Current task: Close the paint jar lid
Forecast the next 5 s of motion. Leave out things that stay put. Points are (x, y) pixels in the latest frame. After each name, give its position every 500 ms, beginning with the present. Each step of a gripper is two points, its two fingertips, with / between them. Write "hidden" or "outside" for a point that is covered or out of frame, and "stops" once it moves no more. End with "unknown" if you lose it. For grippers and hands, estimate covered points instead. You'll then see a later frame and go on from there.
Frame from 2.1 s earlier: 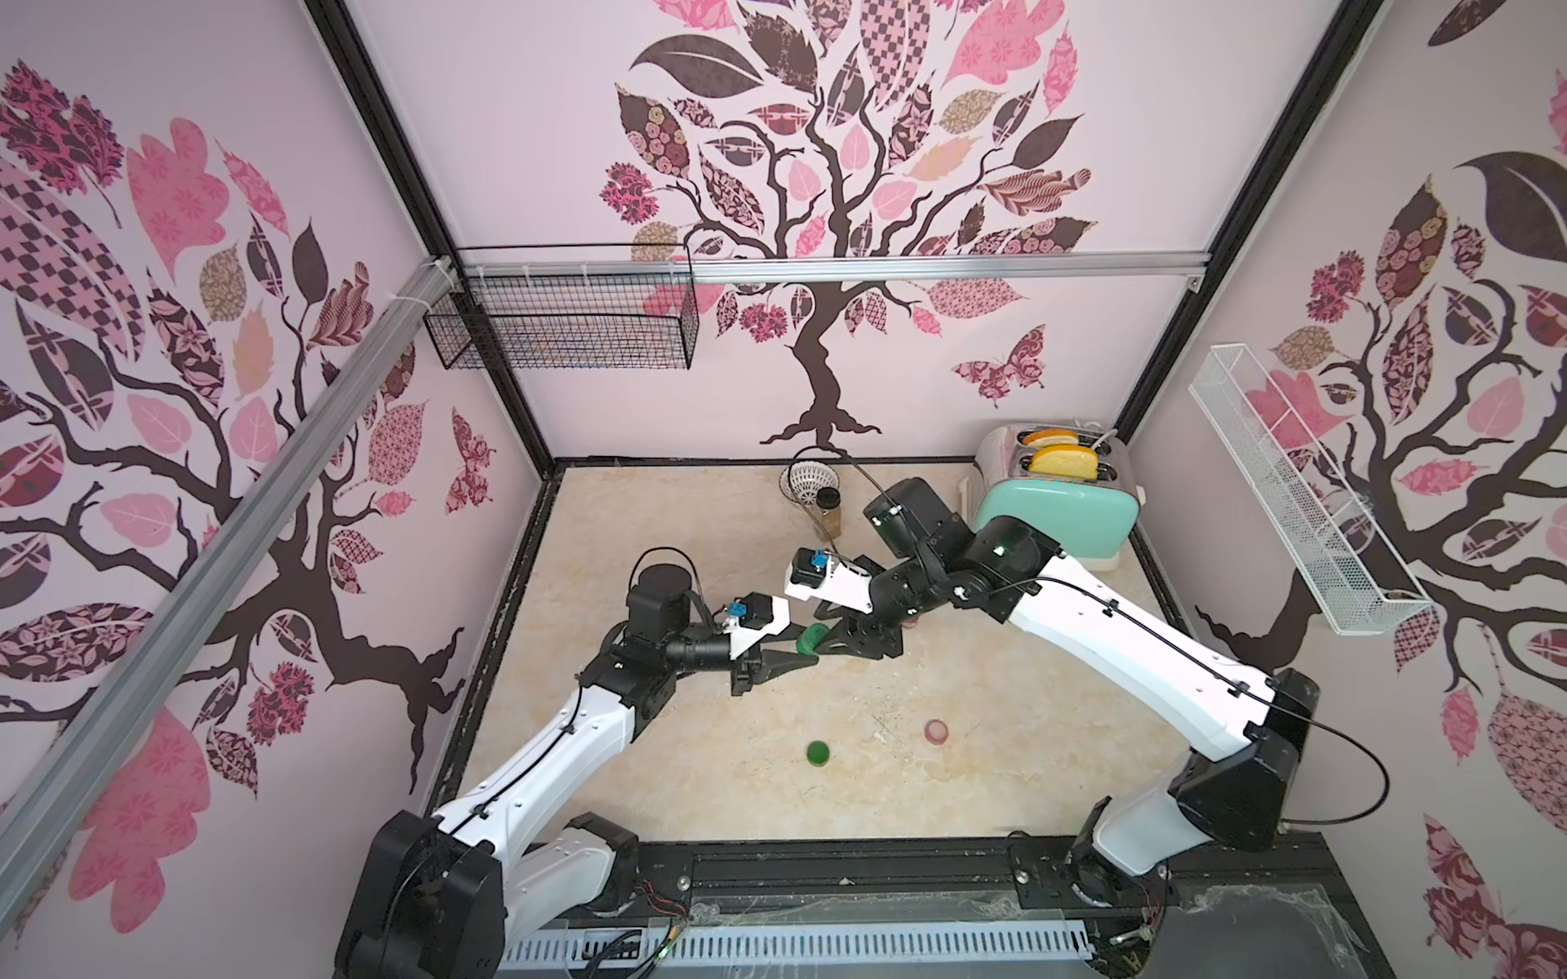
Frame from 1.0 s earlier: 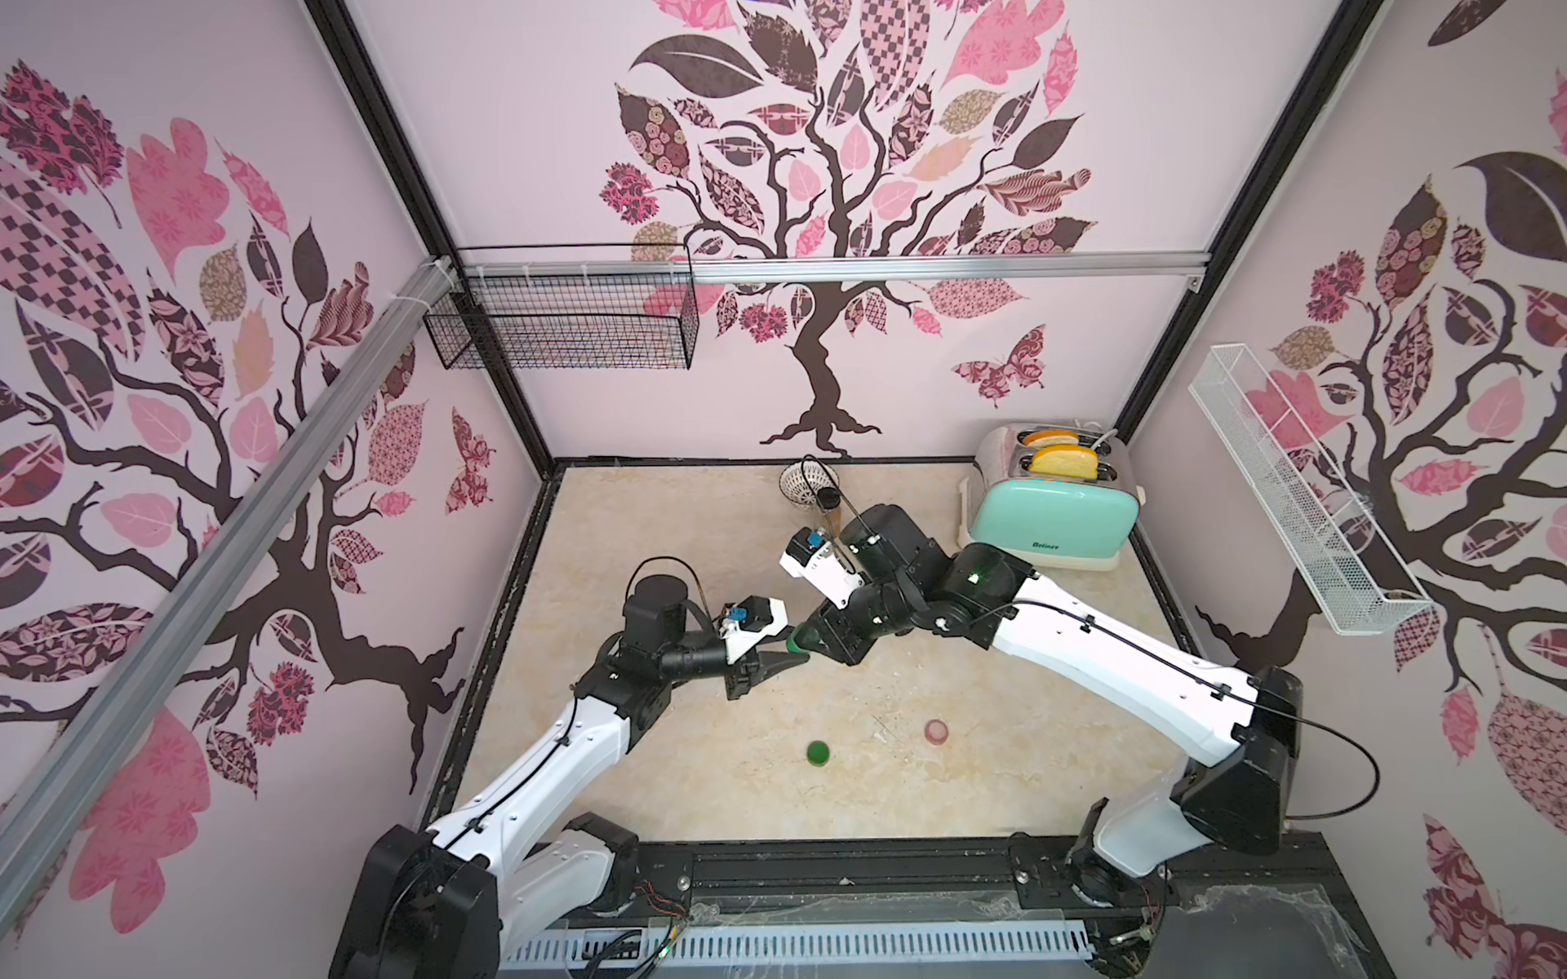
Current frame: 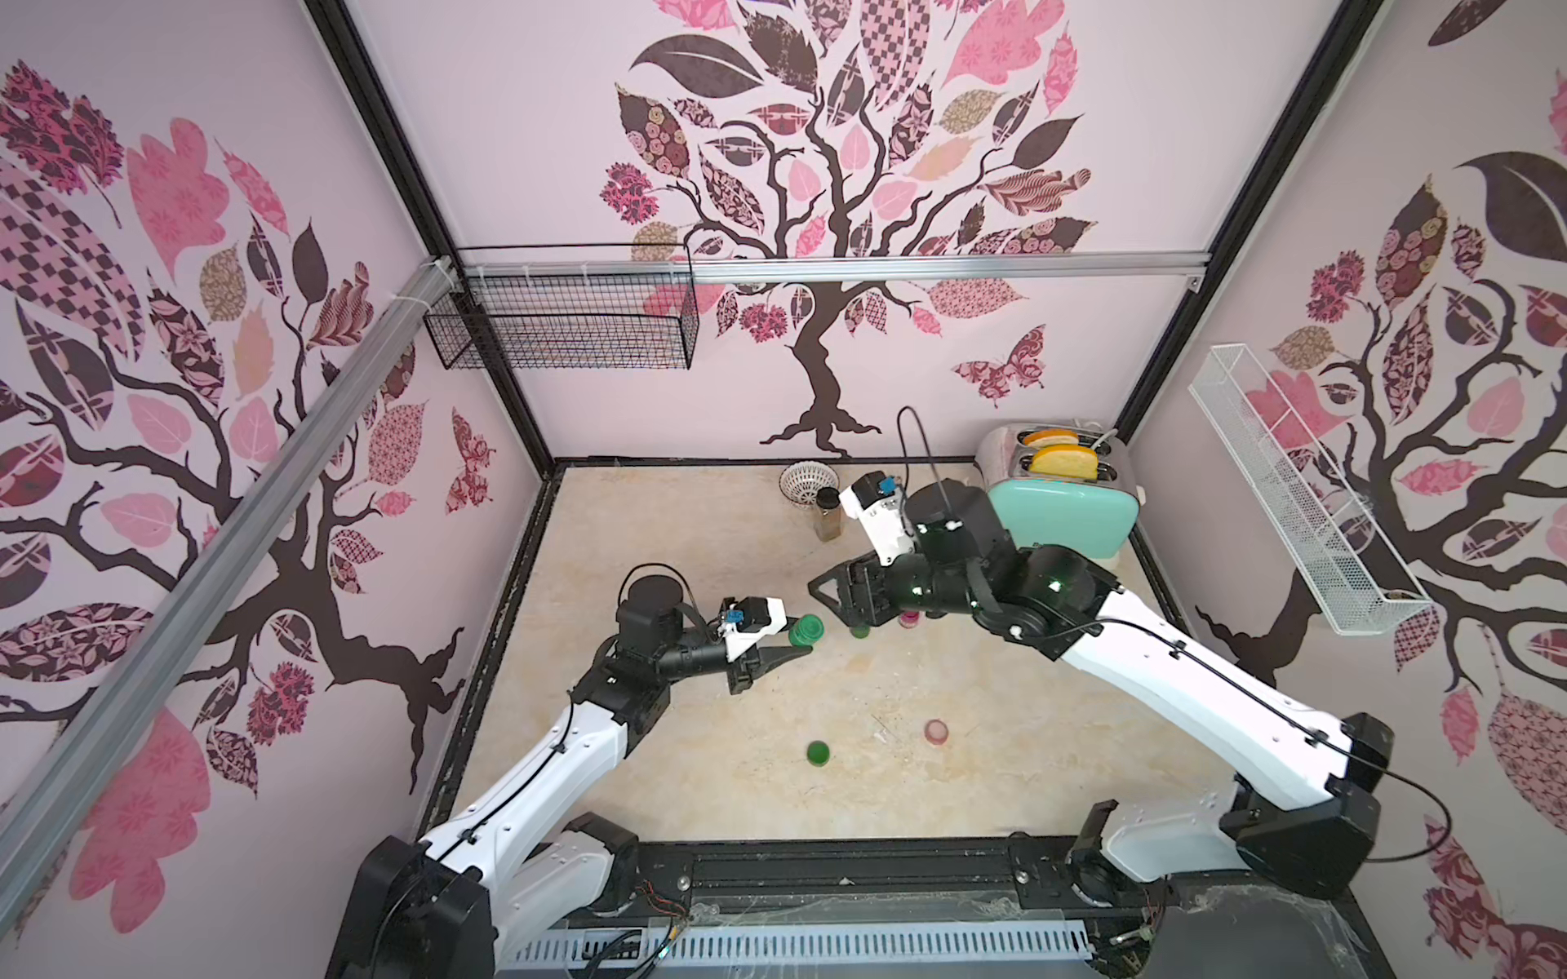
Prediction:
robot's right gripper: (809, 589)/(843, 572) (823, 665)/(827, 615) (815, 667)/(814, 627) (813, 665)/(814, 626) (813, 651)/(814, 630) (793, 637)/(805, 622) (782, 627)/(800, 626) (821, 583)/(856, 564) (816, 647)/(825, 597) (805, 661)/(807, 625) (809, 653)/(811, 618)

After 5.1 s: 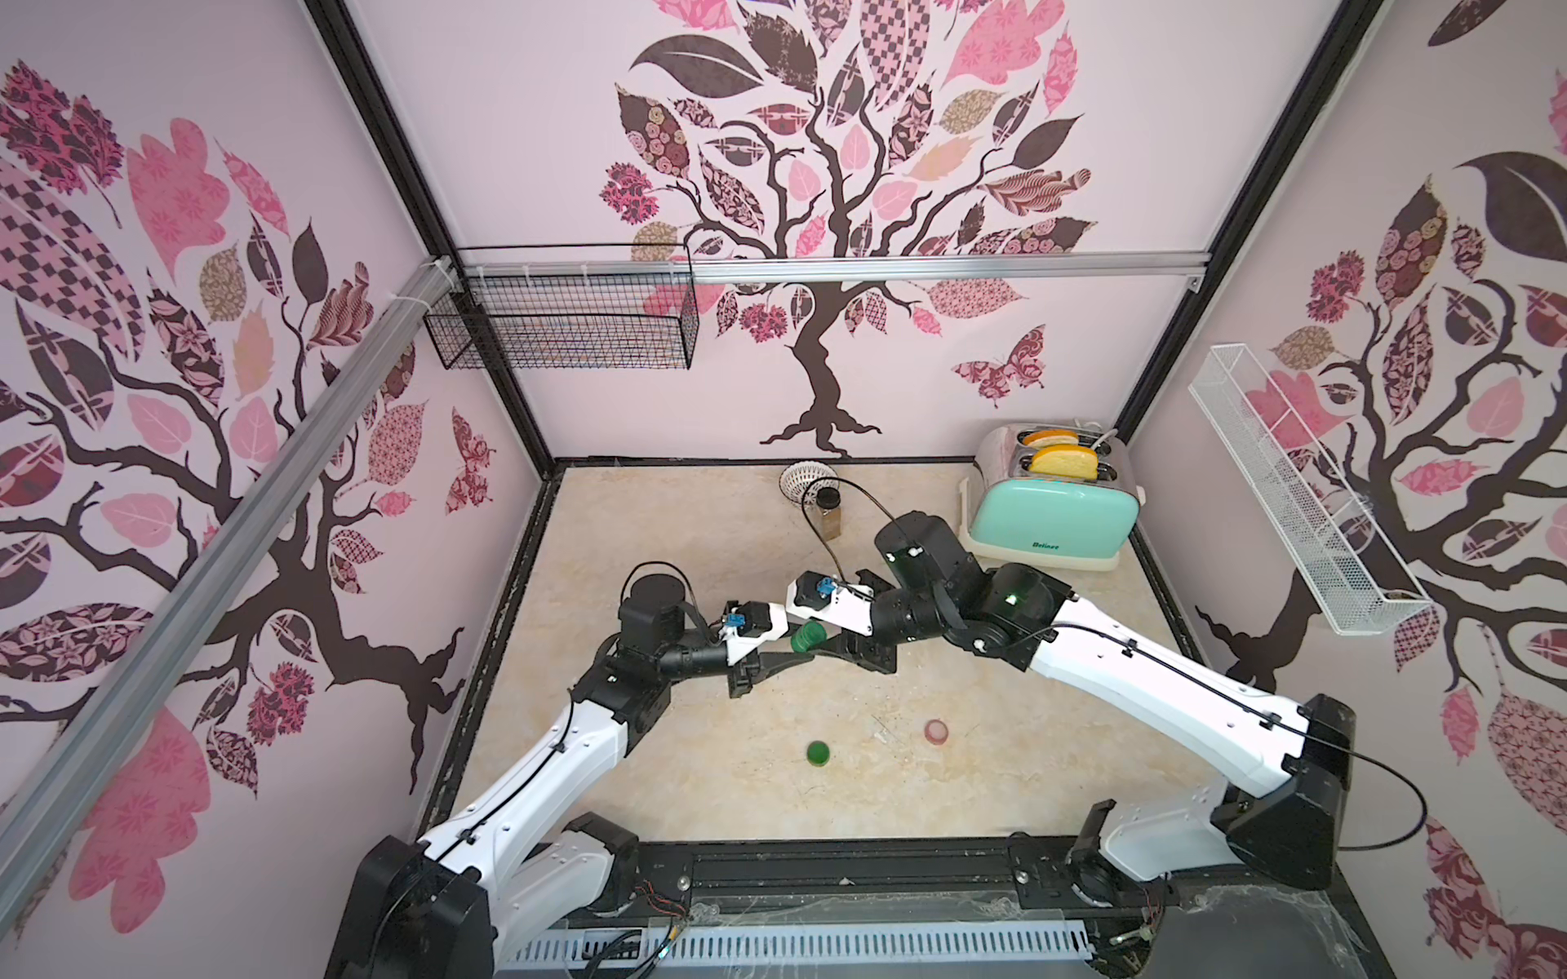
robot's right gripper: (809, 651)/(811, 621) (803, 643)/(809, 623) (787, 630)/(804, 624) (828, 623)/(854, 578) (819, 664)/(821, 615) (814, 661)/(813, 630) (808, 657)/(810, 635) (787, 635)/(804, 630) (784, 631)/(808, 626) (829, 643)/(843, 592) (822, 672)/(820, 625)

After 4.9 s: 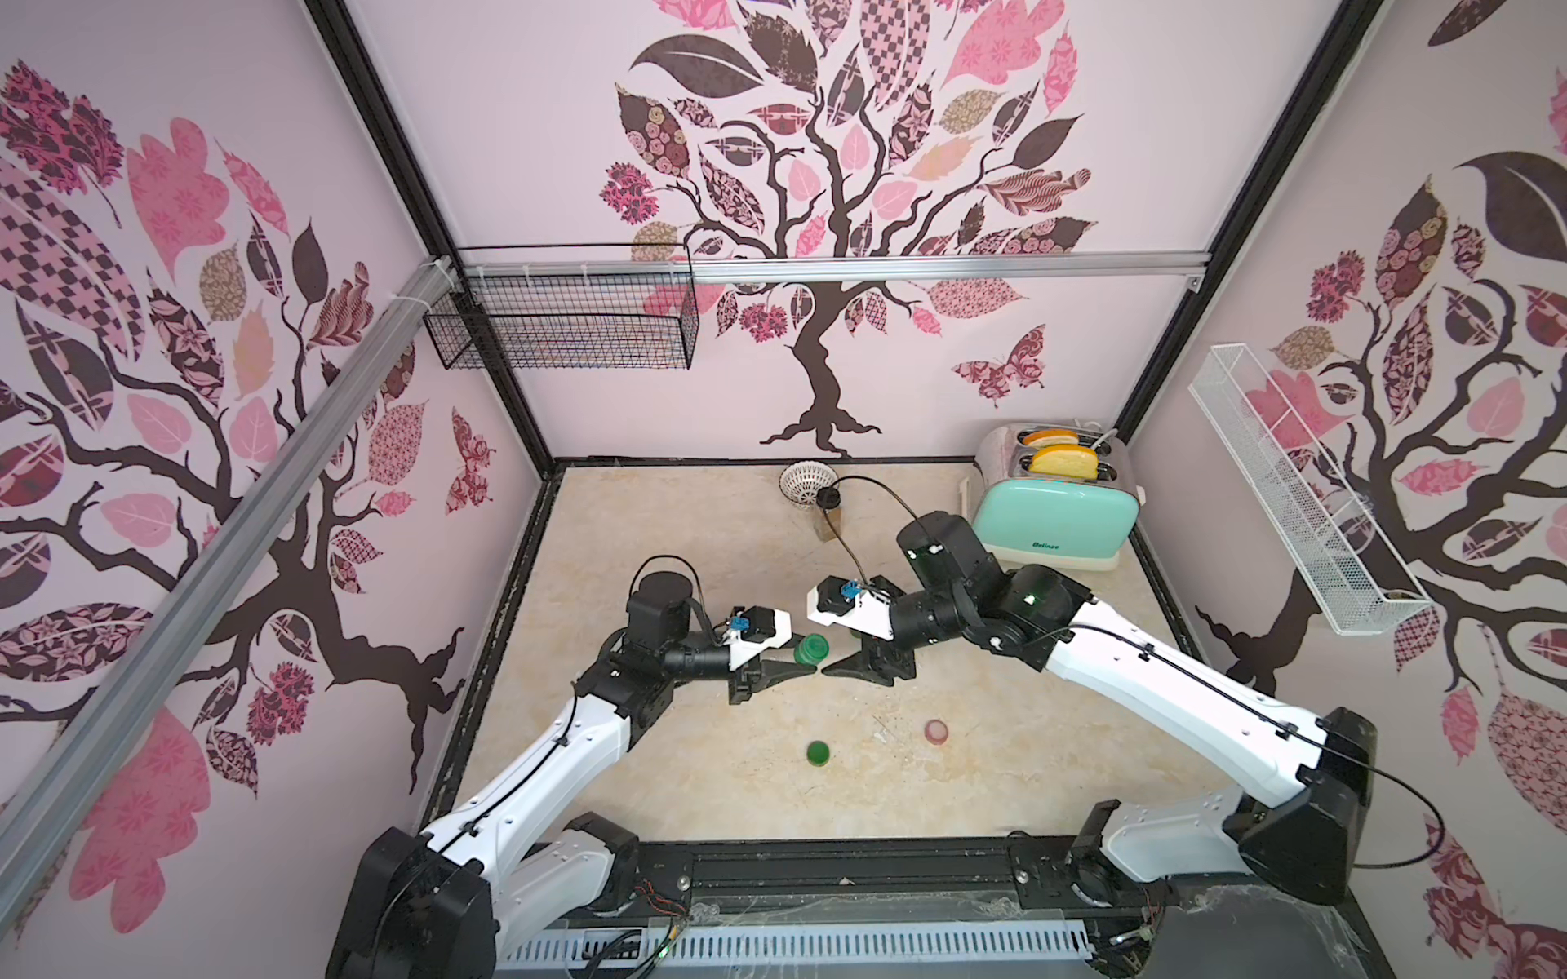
robot's right gripper: (824, 672)/(823, 623) (815, 670)/(813, 636) (813, 670)/(812, 634) (811, 662)/(810, 638) (795, 642)/(805, 624) (782, 624)/(801, 619) (819, 622)/(844, 578) (813, 661)/(816, 619) (811, 665)/(811, 631) (806, 658)/(809, 636) (786, 639)/(803, 633)

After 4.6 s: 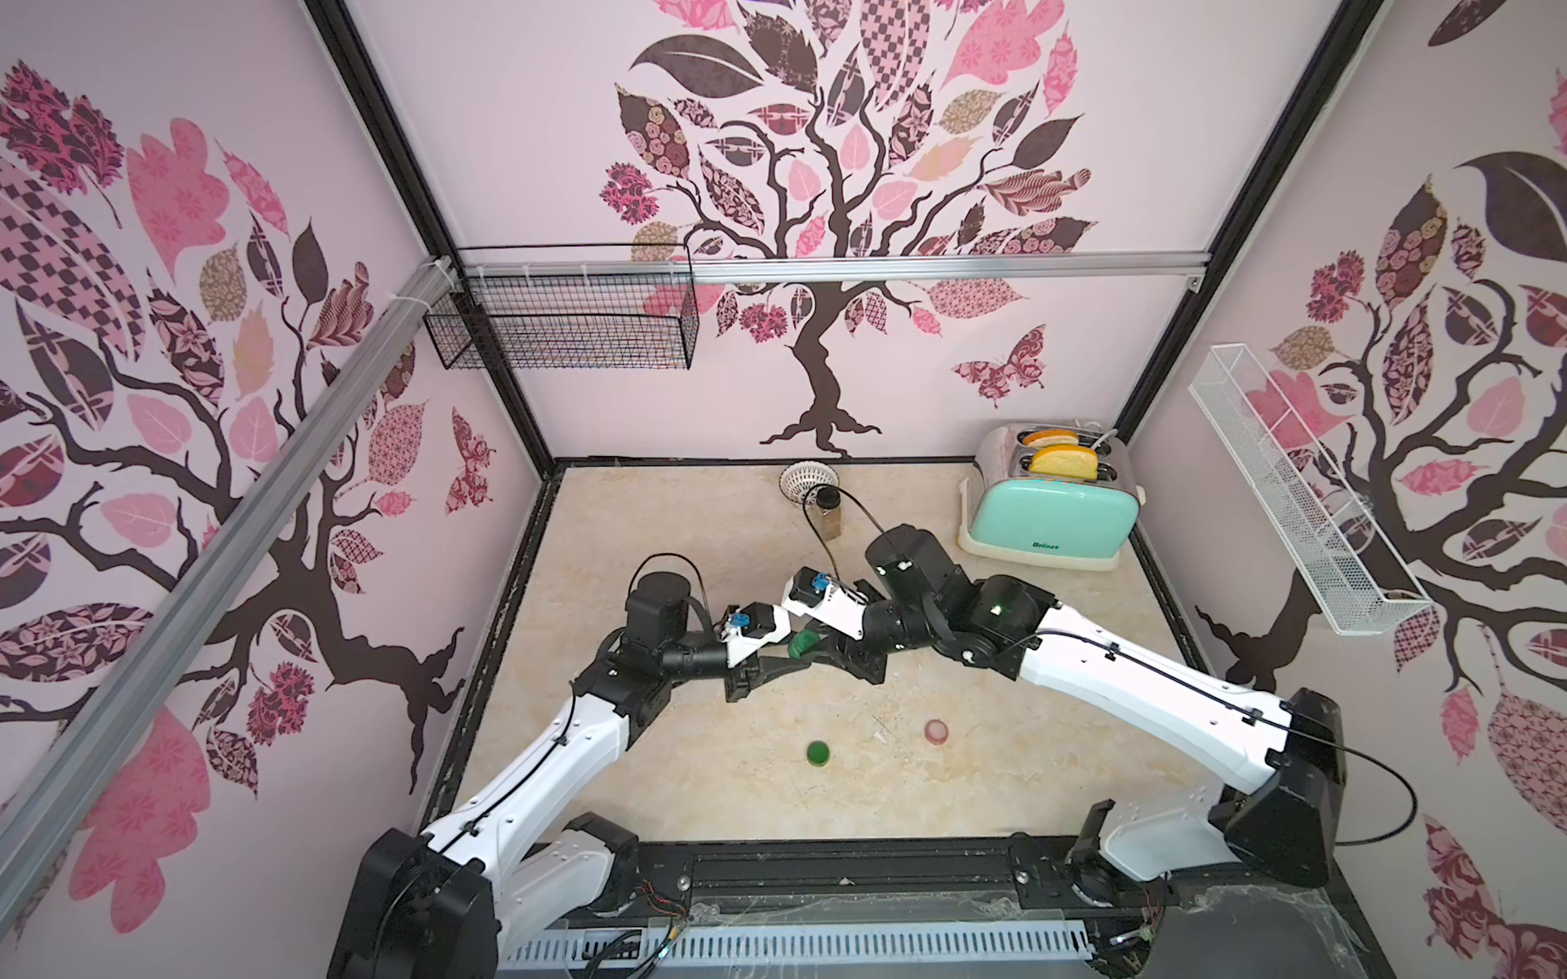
robot's left gripper: (807, 640)/(810, 662) (796, 636)/(801, 656) (802, 635)/(806, 656) (812, 642)/(814, 665) (813, 645)/(814, 667) (812, 645)/(814, 667) (802, 628)/(807, 649) (796, 622)/(803, 645) (758, 562)/(799, 620) (693, 534)/(755, 563) (690, 532)/(752, 560)
robot's right gripper: (801, 656)/(806, 634) (784, 638)/(802, 636) (783, 630)/(813, 623) (835, 674)/(847, 622) (812, 672)/(814, 634) (808, 663)/(809, 641) (791, 637)/(806, 623) (785, 626)/(804, 620) (815, 569)/(833, 567) (779, 585)/(796, 582) (770, 598)/(786, 595)

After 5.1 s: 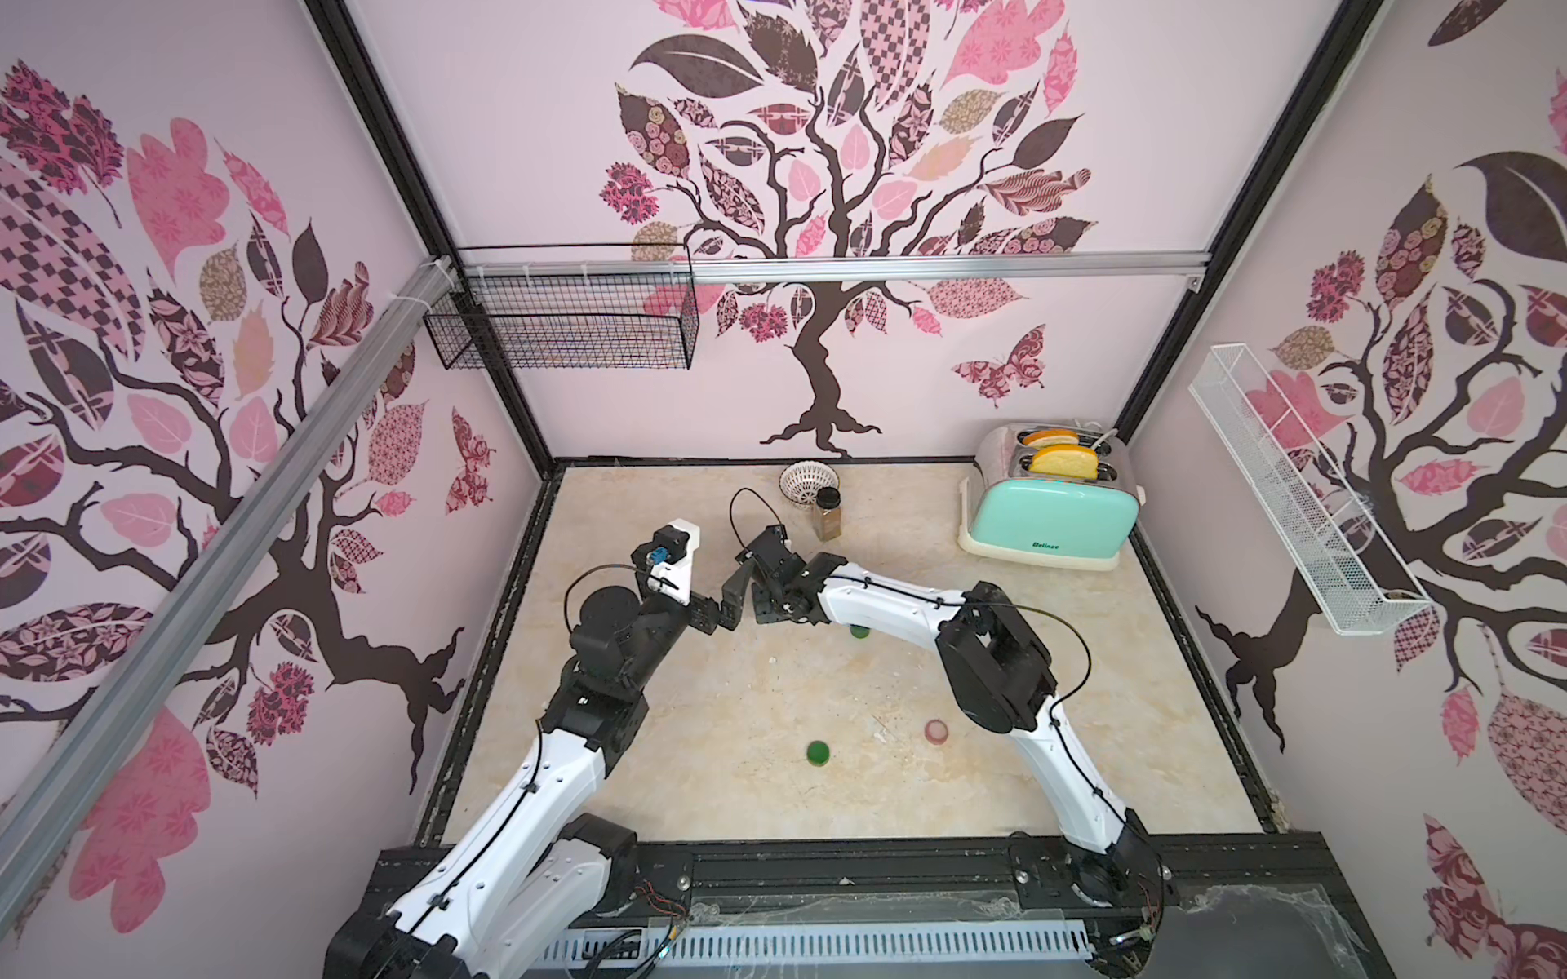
robot's left gripper: (691, 532)/(752, 560) (684, 523)/(747, 544) (716, 531)/(771, 562) (755, 552)/(802, 593) (755, 554)/(801, 596) (756, 557)/(802, 599) (757, 558)/(802, 601) (759, 559)/(803, 603) (775, 565)/(813, 613) (799, 584)/(826, 639) (830, 597)/(852, 656)
robot's right gripper: (768, 599)/(788, 596) (764, 572)/(821, 560) (839, 587)/(888, 579) (843, 625)/(881, 617) (842, 624)/(869, 619) (849, 625)/(871, 622) (846, 621)/(868, 619) (851, 619)/(867, 617) (868, 588)/(885, 585) (863, 612)/(880, 606) (846, 611)/(864, 605)

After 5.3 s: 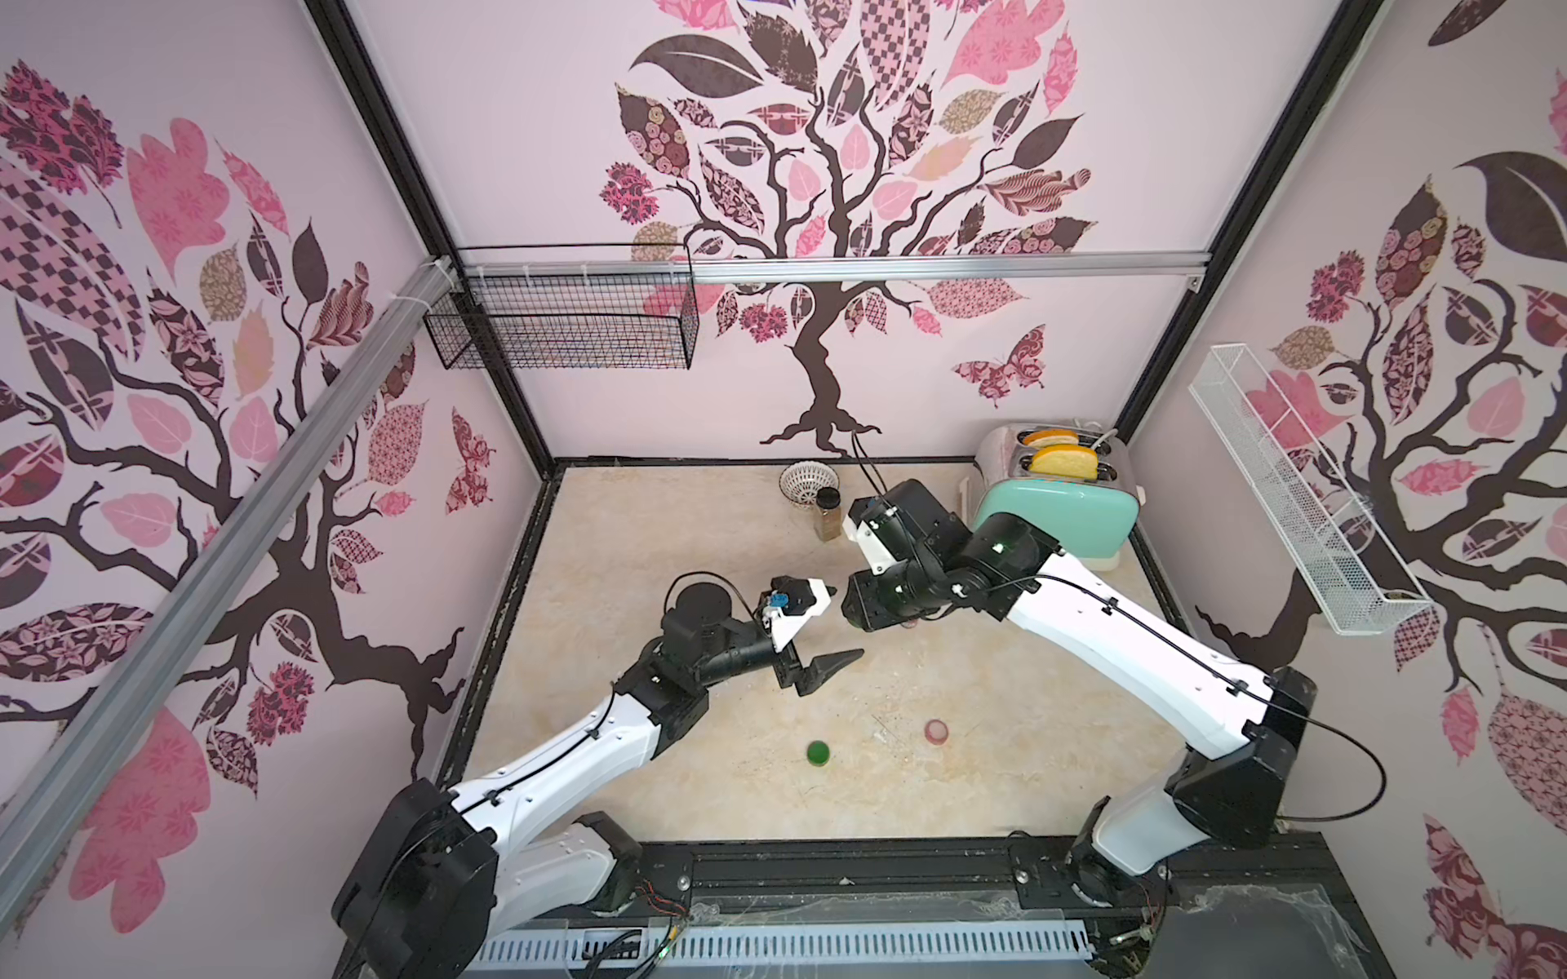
robot's left gripper: (836, 592)/(861, 651) (834, 587)/(860, 646) (833, 590)/(859, 648) (837, 597)/(859, 645) (839, 598)/(859, 641) (842, 604)/(857, 635) (844, 608)/(854, 630) (844, 608)/(854, 629) (844, 607)/(854, 628) (830, 595)/(842, 615) (803, 572)/(818, 590)
robot's right gripper: (845, 610)/(862, 605) (843, 605)/(861, 601) (843, 605)/(861, 601) (839, 606)/(857, 602) (835, 611)/(853, 607) (830, 617)/(848, 613) (828, 617)/(846, 613) (824, 616)/(856, 609) (827, 579)/(881, 566) (857, 575)/(914, 564) (864, 639)/(922, 626)

